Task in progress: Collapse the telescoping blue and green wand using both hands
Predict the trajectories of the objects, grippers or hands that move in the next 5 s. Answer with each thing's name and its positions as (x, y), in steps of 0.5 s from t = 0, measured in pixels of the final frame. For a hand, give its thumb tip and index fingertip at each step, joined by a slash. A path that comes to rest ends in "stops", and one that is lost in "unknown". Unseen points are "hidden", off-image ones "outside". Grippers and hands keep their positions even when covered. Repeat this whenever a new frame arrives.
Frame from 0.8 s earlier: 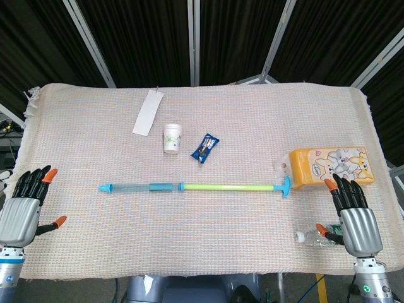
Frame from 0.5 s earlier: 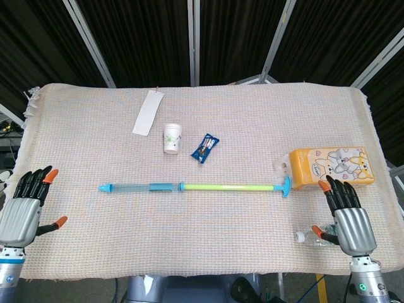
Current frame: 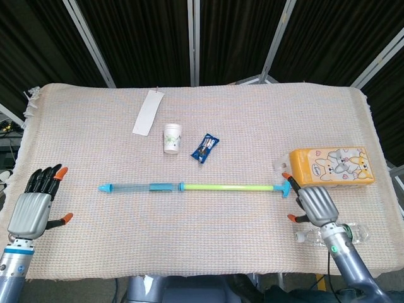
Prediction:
left robot hand: (72, 215)/(67, 168) (72, 212)/(68, 167) (72, 212)/(68, 167) (74, 212)/(71, 167) (95, 195)/(98, 169) (115, 195)/(117, 175) (126, 195)/(129, 179) (129, 196)/(130, 183) (130, 194)/(130, 184) (134, 192)/(135, 181) (145, 191)/(145, 180)
right robot hand: (288, 216)/(283, 174) (271, 200)/(266, 179) (268, 193)/(266, 181) (269, 192)/(268, 183) (268, 193)/(266, 184) (268, 192)/(268, 184) (270, 192)/(269, 184) (272, 191)/(271, 183) (272, 191)/(271, 183) (263, 192)/(262, 184) (247, 193)/(246, 185)

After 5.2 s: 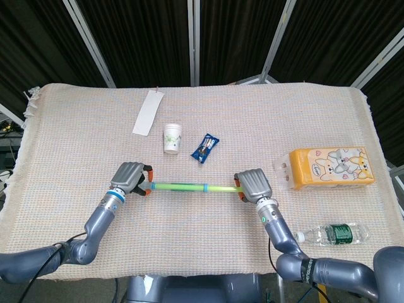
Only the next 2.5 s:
blue and green telescoping wand: (191, 187) (188, 188) (186, 189) (190, 175) (193, 168) (193, 168)
left robot hand: (150, 191)/(150, 181) (155, 193)/(156, 182) (157, 193)/(158, 183) (146, 187)/(151, 158) (111, 189)/(112, 150) (85, 204)/(83, 159)
right robot hand: (240, 194)/(238, 186) (230, 194)/(227, 186) (224, 194)/(222, 187) (233, 199)/(222, 163) (266, 202)/(257, 161) (297, 209)/(292, 165)

